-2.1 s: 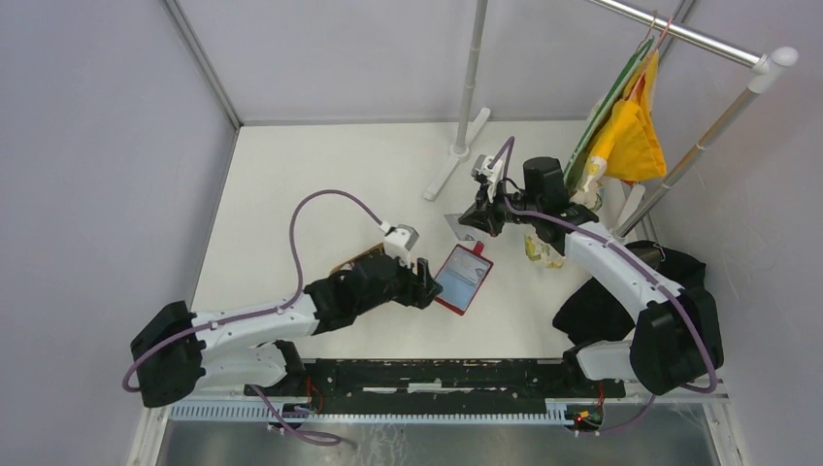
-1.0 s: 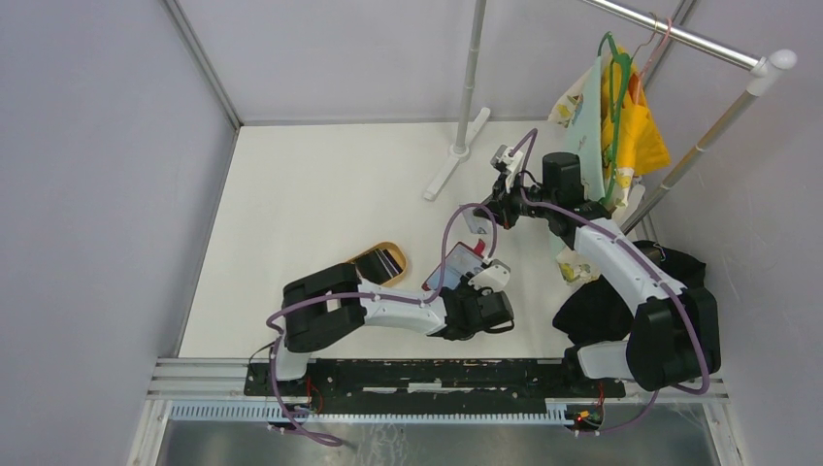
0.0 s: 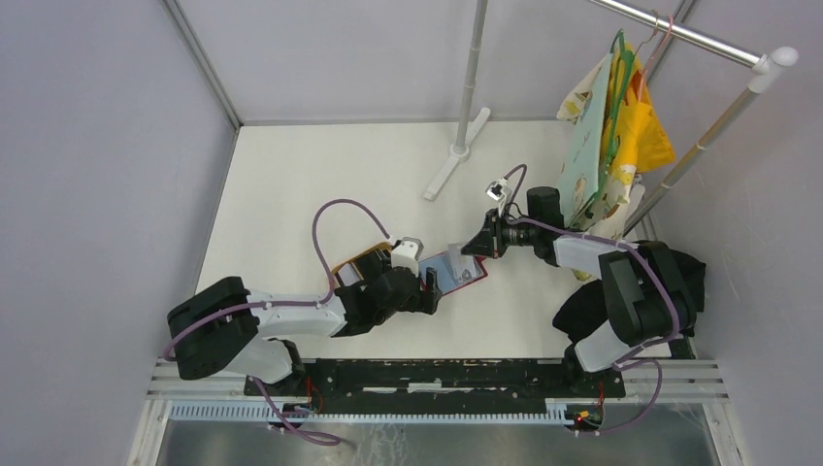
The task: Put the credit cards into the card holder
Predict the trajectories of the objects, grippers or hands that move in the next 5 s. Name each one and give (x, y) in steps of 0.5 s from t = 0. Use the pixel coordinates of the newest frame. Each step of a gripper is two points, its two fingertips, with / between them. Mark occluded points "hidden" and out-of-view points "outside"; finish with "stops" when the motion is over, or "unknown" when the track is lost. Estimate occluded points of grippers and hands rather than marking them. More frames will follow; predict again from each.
robot's left gripper: (413, 285)/(440, 291) (410, 286)/(430, 285) (414, 285)/(433, 284) (419, 283)/(434, 282) (425, 282)/(435, 281) (425, 280)/(435, 279) (425, 280)/(435, 279) (426, 279)/(435, 279) (422, 280)/(435, 280) (470, 269)/(473, 269) (472, 272)/(473, 272)
robot's right gripper: (462, 250)/(462, 250) (459, 252)/(459, 252) (460, 251)/(460, 251) (462, 252)/(462, 252) (459, 256)/(459, 256) (462, 255)/(462, 255) (458, 259)/(458, 259) (451, 262)/(452, 262) stops

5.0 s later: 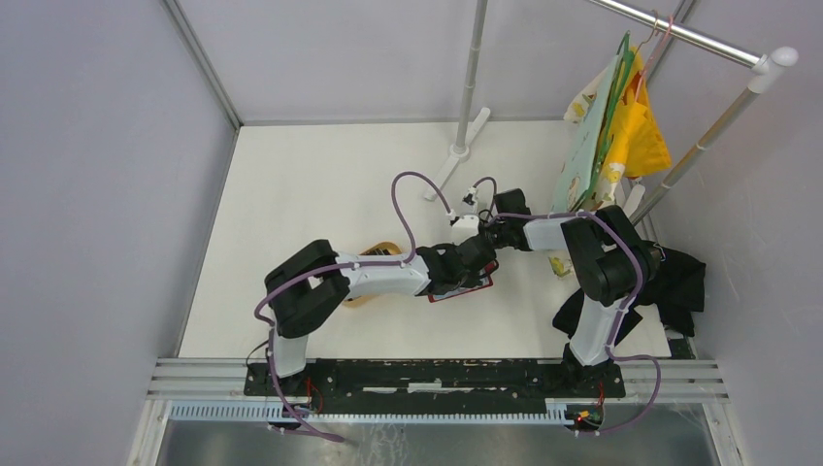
robot's left gripper: (472, 272)/(472, 272) (465, 272)/(466, 272) (465, 273)/(467, 273) (441, 278)/(445, 279) (418, 282)/(420, 282) (416, 285)/(417, 285) (417, 285)/(417, 285) (415, 288)/(415, 288) (415, 293)/(415, 293) (417, 295)/(417, 295) (424, 292)/(424, 292)

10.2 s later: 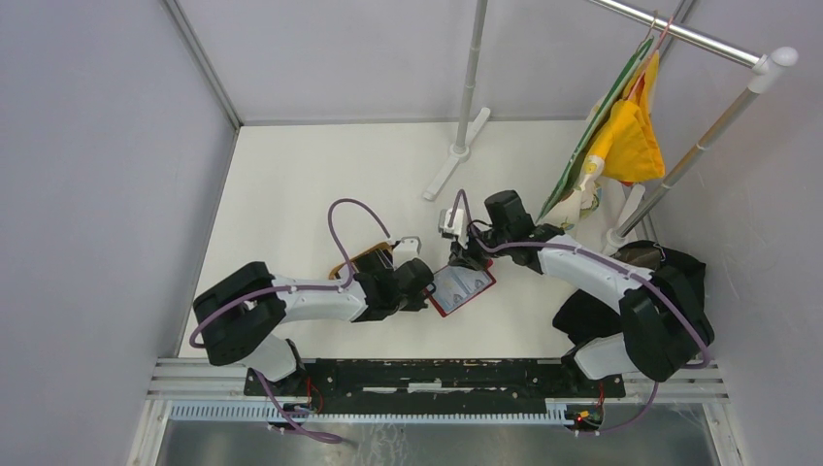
robot's left gripper: (422, 296)/(422, 296) (426, 285)/(426, 285) (421, 276)/(421, 276) (402, 274)/(419, 274) (411, 288)/(425, 288) (423, 289)/(433, 289) (430, 290)/(439, 289) (435, 287)/(443, 287) stops
robot's right gripper: (449, 263)/(449, 260) (457, 282)/(457, 281) (460, 276)/(460, 275) (459, 282)/(459, 281) (461, 274)/(461, 273) (459, 283)/(459, 282) stops

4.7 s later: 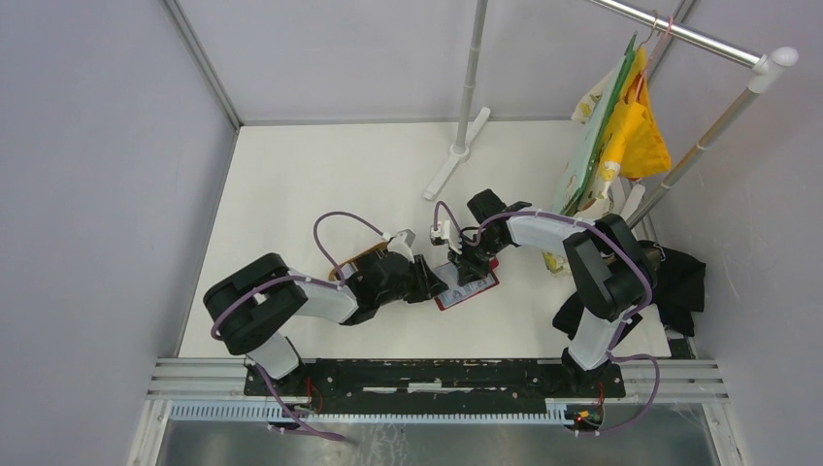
red card holder: (463, 281) (464, 279) (468, 277) (476, 273) (482, 269) (485, 268) (485, 268) (485, 268) (485, 268) (482, 268) (478, 269)
silver credit card: (476, 277) (477, 276) (482, 272) (490, 268) stops
robot's left gripper: (439, 286)/(446, 285) (443, 284)/(450, 283) (453, 277)/(460, 276) (464, 268)/(471, 267) (468, 264)/(478, 262) (474, 262)/(487, 260) (479, 261)/(493, 259) (484, 260)/(500, 258) (490, 259)/(504, 257) (465, 255)/(480, 255) (416, 236)/(440, 239)
robot's right gripper: (458, 284)/(458, 282) (460, 282)/(460, 279) (465, 271)/(466, 264) (471, 264)/(472, 256) (476, 255)/(479, 245) (478, 252)/(482, 242) (481, 249)/(486, 239) (483, 246)/(488, 236) (487, 242)/(492, 232) (488, 256)/(491, 250) (465, 274)/(466, 267)

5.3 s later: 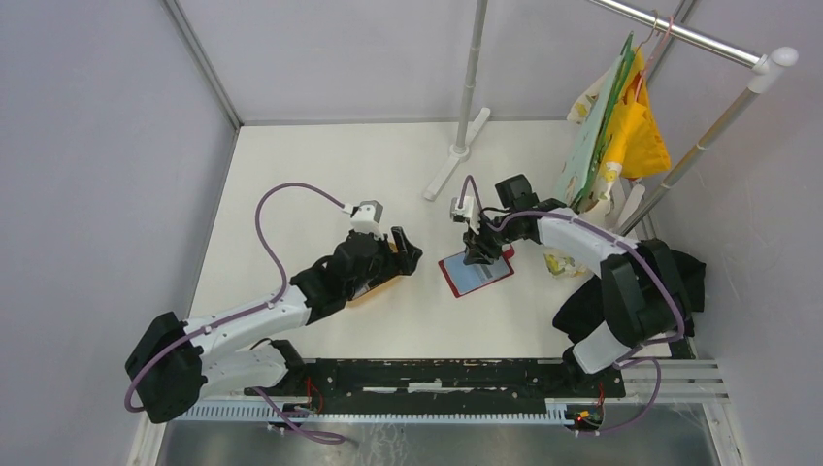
silver credit card: hidden (390, 263) (390, 263) (390, 263) (390, 263) (390, 263) (390, 263) (390, 263) (392, 260) (396, 252) (401, 243)
robot's left gripper: (392, 249)/(418, 249) (355, 258)/(376, 255) (309, 257)/(338, 241) (312, 272)/(333, 259) (317, 276)/(334, 265) (320, 277)/(335, 266) (321, 277)/(336, 268) (322, 278)/(337, 269) (323, 278)/(337, 269) (323, 277)/(337, 268) (321, 272)/(338, 261)
robot's right gripper: (464, 262)/(465, 252) (451, 265)/(451, 230) (384, 251)/(386, 219) (367, 255)/(387, 236) (366, 267)/(388, 254) (362, 267)/(387, 255) (357, 271)/(381, 261) (365, 266)/(383, 262) (377, 261)/(388, 260) (393, 256)/(393, 256) (399, 239)/(399, 239)

